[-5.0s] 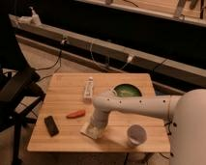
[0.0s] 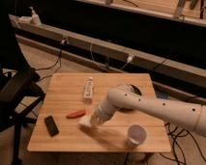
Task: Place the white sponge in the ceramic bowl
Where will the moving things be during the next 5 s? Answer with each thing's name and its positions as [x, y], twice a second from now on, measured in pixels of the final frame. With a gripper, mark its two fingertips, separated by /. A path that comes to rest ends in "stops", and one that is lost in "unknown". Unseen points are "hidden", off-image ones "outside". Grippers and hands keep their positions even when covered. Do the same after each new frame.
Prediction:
white sponge: [87, 122] [89, 120] [92, 117] [94, 115] [96, 113] [98, 110] [101, 108] [103, 106] [105, 103] [108, 101] [110, 99]
robot's right gripper: [96, 126]/[91, 122] [103, 123]/[96, 118] [101, 121]/[95, 116] [106, 118]/[99, 113] [107, 115]/[100, 110] [111, 110]/[105, 105] [115, 107]/[109, 102] [116, 106]/[110, 101] [120, 105]/[114, 99] stops

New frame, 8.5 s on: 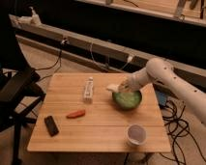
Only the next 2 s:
white sponge: [115, 88] [119, 85] [124, 83] [126, 84] [127, 97]
robot's right gripper: [121, 94]/[118, 89] [124, 91]/[121, 86] [134, 92]/[129, 81] [132, 92]/[128, 83] [135, 91]/[131, 84]

